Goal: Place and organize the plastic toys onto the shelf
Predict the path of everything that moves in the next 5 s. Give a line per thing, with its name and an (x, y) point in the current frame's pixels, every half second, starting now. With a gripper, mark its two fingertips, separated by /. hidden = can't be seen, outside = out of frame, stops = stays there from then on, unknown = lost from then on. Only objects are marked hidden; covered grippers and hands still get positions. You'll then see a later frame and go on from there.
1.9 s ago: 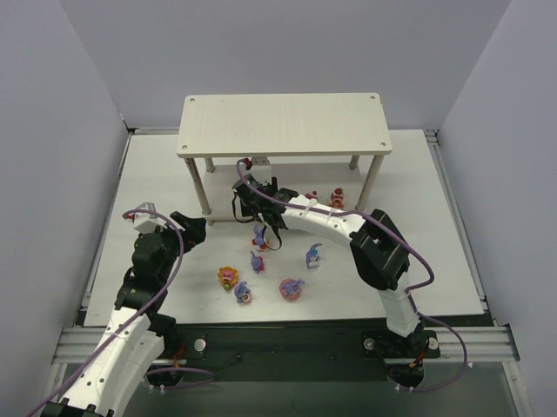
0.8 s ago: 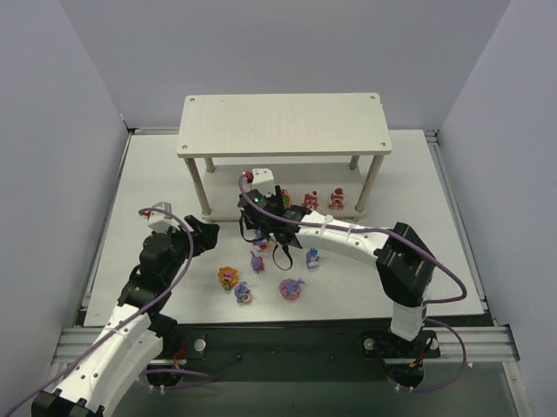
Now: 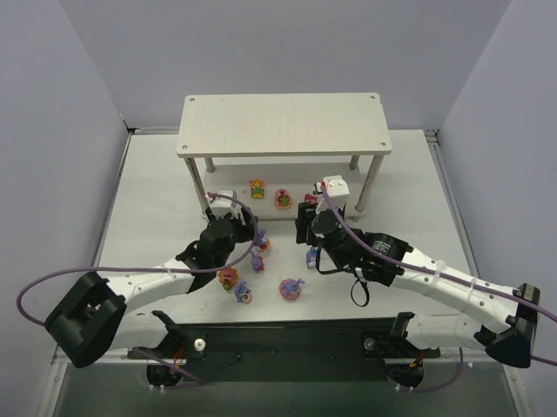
pink bear toy with yellow-green base: (257, 189) (257, 189) (257, 189) (257, 189) (255, 192) (246, 205) (248, 215) (247, 222) (243, 221) (241, 222) (239, 222)
robot's left gripper: (234, 216)/(257, 217) (245, 195)/(269, 194) (243, 197)/(267, 195) (250, 192)/(265, 190) (249, 197)/(262, 196) (240, 212)/(253, 214) (240, 217)/(253, 226) (239, 223)/(253, 231) (234, 220)/(248, 228) (229, 219)/(244, 227) (229, 220)/(244, 228)
robot's right gripper: (297, 220)/(313, 218) (309, 221)/(325, 220) (313, 222)/(329, 221) (314, 221)/(330, 220) (313, 222)/(329, 221) (297, 226)/(319, 226) (258, 225)/(279, 227) (230, 210)/(252, 213) (227, 213)/(248, 215) (230, 216)/(249, 218) (228, 215)/(242, 218)

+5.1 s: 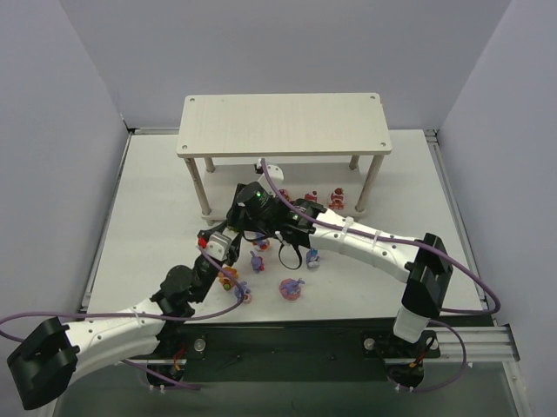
robot's left gripper: (228, 220)/(244, 228) (215, 219)/(244, 230) (201, 222)/(231, 223) (212, 225)/(238, 227) (229, 219)/(251, 228) (228, 217)/(250, 224) (225, 215)/(246, 225) (226, 215)/(247, 224) (222, 214)/(244, 221) (226, 215)/(245, 226) (227, 218)/(248, 225)
robot's right gripper: (229, 215)/(241, 217) (231, 211)/(243, 213) (241, 193)/(254, 192) (243, 198)/(256, 196) (241, 201)/(254, 200) (240, 204)/(252, 202) (241, 205)/(254, 204) (240, 206)/(253, 204) (241, 208)/(254, 206) stops

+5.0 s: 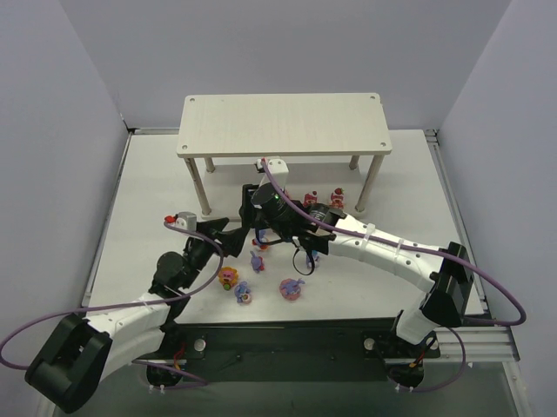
robot's left gripper: (228, 219)/(248, 226) (223, 214)/(244, 220) (224, 210)/(245, 214) (218, 207)/(239, 209) (218, 208)/(239, 216) (236, 213)/(252, 227) (233, 209)/(251, 220) (232, 209)/(250, 219) (219, 208)/(241, 213) (202, 213)/(226, 212) (199, 221)/(224, 217)
robot's right gripper: (241, 211)/(254, 209) (239, 209)/(252, 207) (237, 209)/(250, 207) (234, 217)/(247, 215) (247, 207)/(261, 204) (244, 209)/(257, 207) (241, 210)/(254, 208) (242, 209)/(255, 207) (239, 204)/(252, 202) (245, 199)/(257, 197) (250, 207)/(261, 204)

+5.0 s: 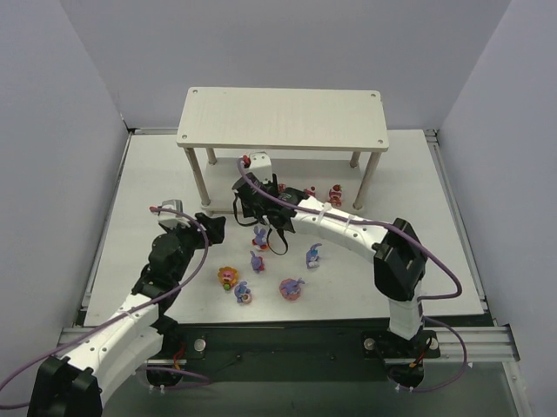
robot's left gripper: (199, 220)/(224, 217) (208, 222)/(231, 219) (217, 218)/(238, 219) (217, 219)/(238, 220) (184, 221)/(208, 212) (174, 225)/(198, 213) (168, 224)/(191, 210) stops
robot's right gripper: (249, 204)/(261, 201) (238, 220)/(250, 216) (236, 225)/(248, 220) (232, 217)/(245, 214) (236, 218)/(248, 213) (242, 197)/(253, 194) (245, 186)/(257, 183) stops

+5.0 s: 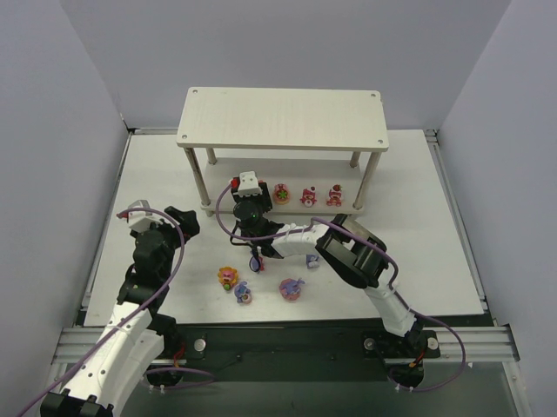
robot's left gripper: (170, 225)/(193, 211) (169, 225)/(193, 211) (169, 225)/(193, 211) (169, 225)/(193, 211) (169, 225)/(193, 211) (169, 225)/(192, 211) (169, 225)/(192, 211) (171, 226)/(194, 213) (183, 237)/(206, 227) (207, 258)/(232, 255) (212, 269)/(239, 268)
robot's right gripper: (249, 186)/(260, 185) (249, 186)/(260, 185) (248, 187)/(262, 185) (247, 187)/(265, 185) (245, 187)/(267, 184) (245, 187)/(269, 184) (239, 191)/(264, 187) (233, 197)/(260, 190) (244, 208)/(271, 199) (260, 214)/(286, 208) (267, 218)/(292, 212)

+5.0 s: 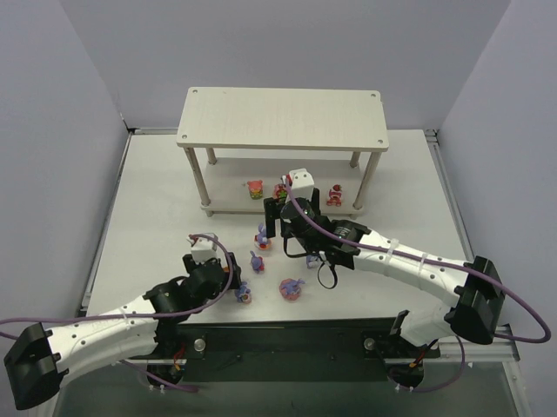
robot's left gripper: (212, 269)/(239, 268) (212, 269)/(238, 267) (213, 273)/(237, 271) (215, 275)/(238, 274) (217, 275)/(236, 273) (218, 273)/(232, 272) (218, 275)/(232, 274) (216, 278)/(231, 276) (216, 282)/(232, 281) (219, 284)/(235, 283) (222, 284)/(232, 283)

